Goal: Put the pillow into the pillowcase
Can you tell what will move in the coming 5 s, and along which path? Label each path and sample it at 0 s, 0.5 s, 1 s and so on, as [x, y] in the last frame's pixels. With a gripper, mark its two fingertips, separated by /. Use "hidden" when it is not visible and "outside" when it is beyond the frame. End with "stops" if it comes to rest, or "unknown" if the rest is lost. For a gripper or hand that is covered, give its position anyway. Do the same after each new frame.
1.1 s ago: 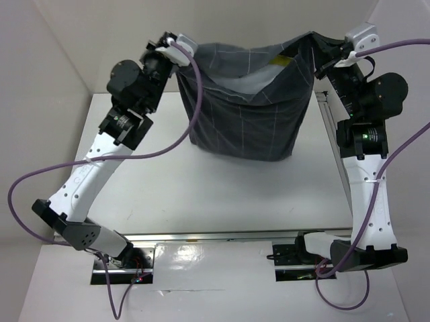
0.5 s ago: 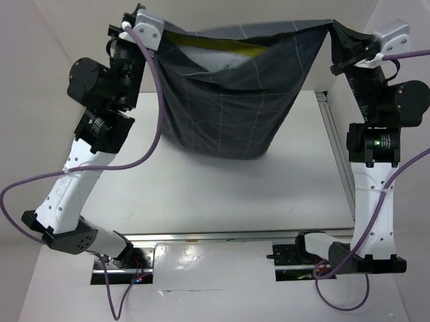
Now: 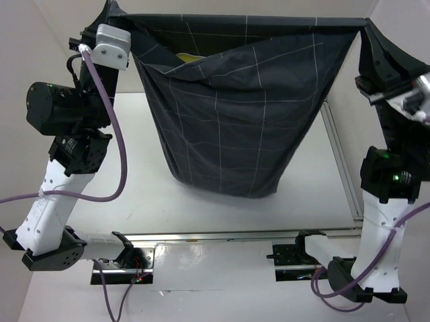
dark checked pillowcase: [233, 95] [230, 129] [215, 152] [210, 159] [209, 161] [209, 161] [208, 161] [200, 166] [198, 168] [200, 168] [201, 161]
white and yellow pillow: [225, 117] [225, 146] hidden hidden hidden hidden hidden hidden hidden hidden hidden
robot's left gripper: outside [143, 23]/[143, 23] [152, 44]/[168, 51] [108, 54]/[133, 61] [164, 75]/[164, 75] [192, 117]/[192, 117] [192, 128]/[192, 128] [164, 141]/[164, 141] [170, 136]/[170, 136] [174, 135]/[174, 135] [173, 146]/[173, 146]
robot's right gripper: [368, 15]/[368, 15] [328, 35]/[328, 35] [291, 61]/[303, 59] [296, 73]/[307, 68] [232, 124]/[232, 124] [203, 150]/[203, 150] [208, 163]/[208, 163] [245, 151]/[245, 151] [206, 153]/[206, 153] [221, 192]/[221, 192] [242, 166]/[242, 166]

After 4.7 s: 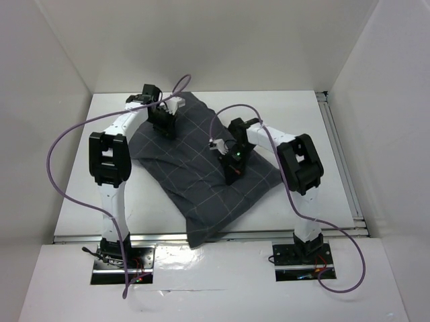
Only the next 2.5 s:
dark checked pillowcase: [203, 166] [200, 158] [202, 153] stops
robot's left gripper: [174, 139]/[174, 139] [174, 150]/[174, 150] [179, 155]/[179, 155] [157, 103]/[173, 111] [145, 127]/[162, 129] [146, 125]/[163, 127]
robot's right gripper: [228, 184]/[228, 184] [246, 157]/[246, 157] [248, 129]/[251, 127] [256, 100]/[273, 93] [284, 126]/[298, 127] [282, 122]/[296, 122]

